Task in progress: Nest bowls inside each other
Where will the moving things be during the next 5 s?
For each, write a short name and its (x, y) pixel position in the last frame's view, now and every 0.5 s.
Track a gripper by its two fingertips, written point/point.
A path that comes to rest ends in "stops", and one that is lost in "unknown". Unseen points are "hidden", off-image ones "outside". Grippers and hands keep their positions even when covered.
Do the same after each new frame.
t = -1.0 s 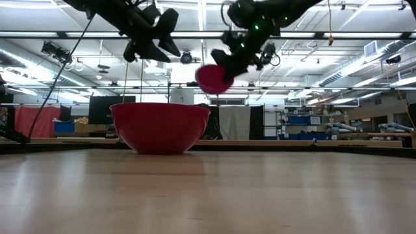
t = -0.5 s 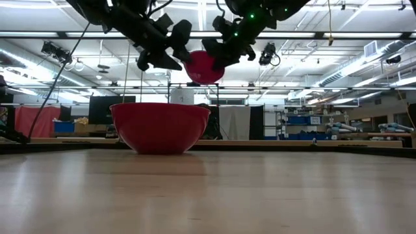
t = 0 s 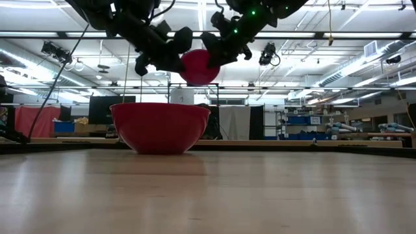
small pink bowl: (199, 68) (188, 73) hidden hidden hidden hidden hidden hidden hidden hidden hidden
robot's left gripper: (186, 68)/(188, 67) (174, 77)/(175, 77) (147, 107)/(148, 107) (141, 115)/(151, 111) (140, 85)/(148, 79) (152, 108)/(158, 104) (166, 96)/(172, 91) (150, 66)/(154, 59) (131, 66)/(134, 56) (118, 57)/(120, 46) (120, 63)/(121, 56)
robot's right gripper: (207, 67)/(210, 68) (205, 60)/(214, 65) (205, 53)/(214, 61) (208, 57)/(217, 65) (221, 61)/(229, 69) (222, 59)/(229, 69) (222, 58)/(229, 68) (243, 43)/(248, 54) (281, 34)/(282, 46) (303, 43)/(303, 53) (312, 49)/(311, 58)

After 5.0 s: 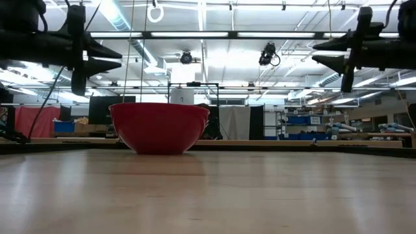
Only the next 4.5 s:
robot's left gripper: (120, 63)/(121, 56) (121, 77)/(121, 76) (118, 89)/(118, 89) stops
robot's right gripper: (312, 49)/(311, 58) (314, 62)/(313, 69) (313, 69)/(313, 75) (315, 61)/(314, 68) stops

